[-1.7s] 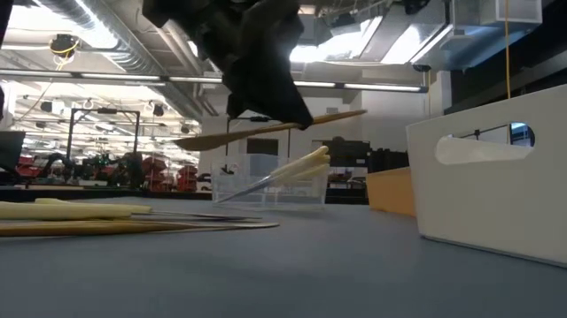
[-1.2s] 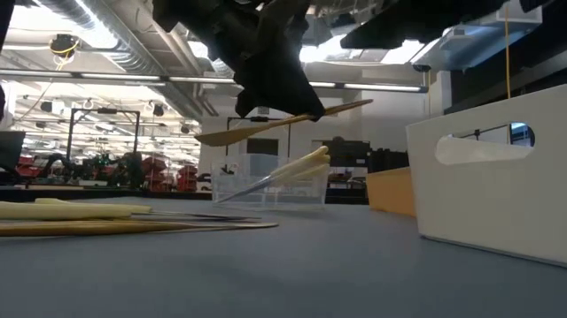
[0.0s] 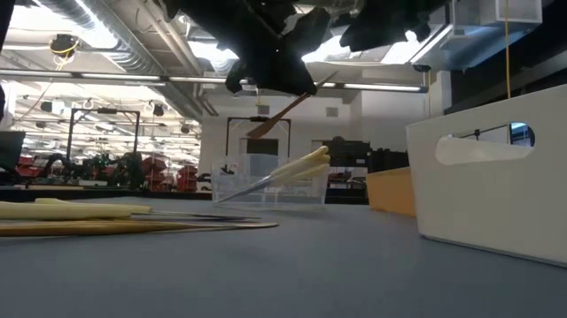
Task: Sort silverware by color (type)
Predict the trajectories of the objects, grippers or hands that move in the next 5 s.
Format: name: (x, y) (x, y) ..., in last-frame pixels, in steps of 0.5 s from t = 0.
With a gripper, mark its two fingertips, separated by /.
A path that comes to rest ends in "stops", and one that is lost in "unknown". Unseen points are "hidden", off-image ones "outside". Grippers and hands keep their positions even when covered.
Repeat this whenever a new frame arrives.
gold metal knife: (289, 108) (295, 100) (304, 99) (312, 104) (317, 108) (328, 106) (377, 77) (457, 48) (520, 32) (552, 32) (548, 49)
white plastic bin: (503, 177) (503, 177) (503, 177) (503, 177) (503, 177) (503, 177) (503, 177) (503, 177) (503, 177) (513, 178) (538, 181)
robot's left gripper: (312, 92)/(313, 92) (318, 79)/(320, 79) (323, 78)/(324, 78) (324, 77)/(325, 76) (325, 76)/(326, 76) (330, 78)/(333, 76) (329, 82)/(340, 75) stops
robot's right gripper: (341, 45)/(351, 50) (326, 65)/(336, 74) (319, 60)/(327, 71) (316, 53)/(323, 64) (319, 58)/(320, 59) (325, 56)/(325, 56) (368, 31)/(368, 31) outside (486, 16)/(486, 17) (542, 39)/(541, 40) (556, 72)/(554, 73)

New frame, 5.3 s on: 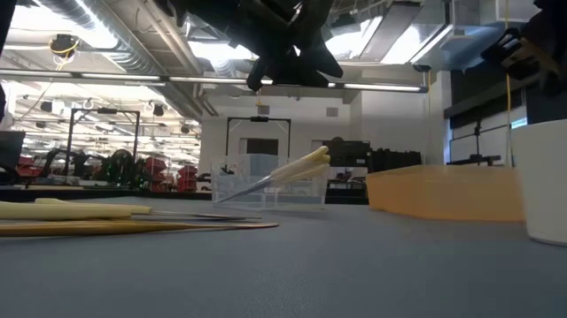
gold metal knife: (545, 59) (548, 72) (536, 110) hidden hidden hidden hidden hidden hidden hidden hidden
robot's left gripper: (329, 83)/(340, 75) (329, 83)/(340, 75) (329, 83)/(340, 75) (330, 82)/(341, 75) (327, 102)/(334, 93) (257, 157)/(259, 152) (179, 185)/(178, 184) (129, 187)/(123, 188) (109, 186)/(96, 188) (121, 189)/(109, 191) (119, 207)/(106, 212)
robot's right gripper: (563, 90)/(558, 92) (564, 109)/(559, 111) (548, 99)/(521, 109) (487, 66)/(453, 80) (442, 67)/(417, 79) (409, 82)/(393, 91) stops

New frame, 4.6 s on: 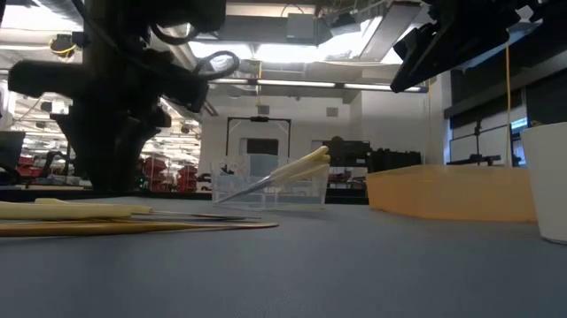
cream-handled knife: (144, 210) (144, 210) (144, 210) (148, 209) (156, 206) (217, 156) (275, 113) (327, 77) (351, 35) (362, 18) (364, 16)
robot's left gripper: (121, 192)/(109, 195) (121, 207)/(109, 211) (115, 217)/(103, 223) (114, 220)/(105, 225) (122, 216)/(118, 218) (205, 165)/(205, 167) (259, 124)/(261, 125) (327, 84)/(330, 84) (361, 25)/(365, 23) (364, 9)/(368, 6) (366, 2)/outside
robot's right gripper: (409, 82)/(393, 90) (409, 82)/(393, 90) (410, 82)/(393, 90) (410, 82)/(393, 90) (409, 81)/(393, 90) (405, 83)/(390, 91) (421, 38)/(408, 49) (421, 26)/(412, 36) (418, 34)/(413, 43) (389, 25)/(388, 35) (361, 18)/(365, 26)

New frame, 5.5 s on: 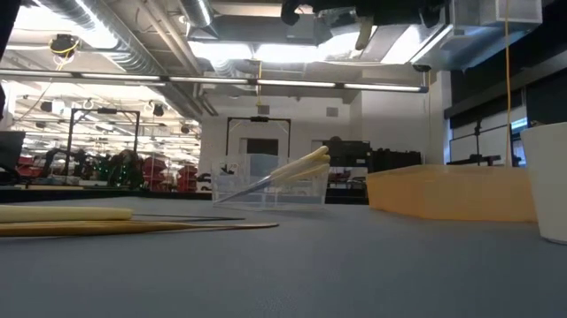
cream-handled knife: (367, 15) (368, 16) (370, 17) (370, 19) (370, 30) (372, 63) (366, 98) (340, 105) (328, 117) (319, 131) (314, 140)
robot's left gripper: outside outside outside outside outside (252, 17)/(259, 11) (251, 18)/(258, 12) stops
robot's right gripper: (357, 15)/(363, 24) (358, 14)/(360, 19) (359, 17)/(360, 18) (359, 17)/(360, 18) (358, 29)/(358, 29) (374, 86)/(375, 85) (385, 121)/(385, 120) (354, 111)/(353, 110) (339, 128)/(338, 127) (336, 133)/(335, 132) (334, 132)/(333, 131)

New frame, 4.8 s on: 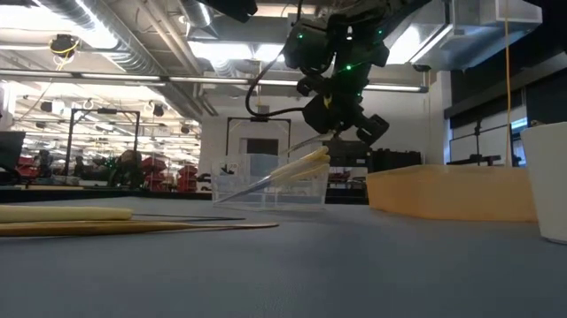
cream-handled knife: (315, 140) (313, 141) (312, 142) (303, 157) (300, 162) (295, 171) stops
robot's left gripper: (250, 20)/(256, 14) (250, 20)/(256, 14) (250, 20)/(256, 14) (250, 20)/(256, 14) (250, 21)/(256, 14) (250, 21)/(256, 14) (250, 21)/(256, 13) (250, 21)/(255, 13) (246, 15)/(248, 1) (215, 15)/outside (88, 43)/(95, 25)
robot's right gripper: (334, 132)/(333, 131) (333, 135)/(331, 134) (327, 138)/(325, 137) (326, 143)/(325, 142) (321, 147)/(319, 146) (325, 152)/(314, 143) (328, 141)/(319, 132) (337, 120)/(330, 111) (374, 100)/(369, 90) (399, 82)/(398, 75) (408, 91)/(407, 86)

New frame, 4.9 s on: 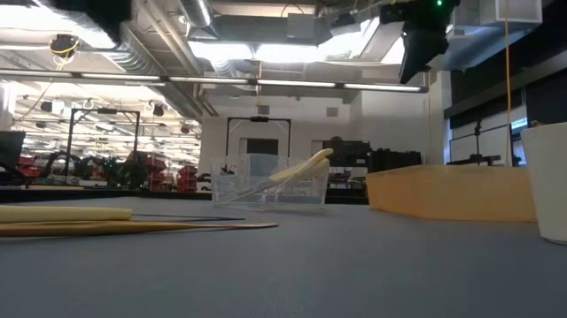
grey-handled knife: hidden hidden hidden hidden hidden hidden hidden hidden (4, 190) (11, 144) (35, 92)
robot's left gripper: (124, 41)/(131, 22) outside outside outside outside outside outside outside outside outside (3, 102)/(6, 102)
robot's right gripper: (402, 82)/(402, 77) (407, 119)/(405, 115) (399, 120)/(398, 118) (400, 120)/(398, 118) (400, 120)/(398, 119) (400, 121)/(398, 119) (400, 121)/(398, 119) (400, 120)/(398, 118) (400, 120)/(398, 119) (399, 120)/(398, 118) (391, 109)/(387, 112)

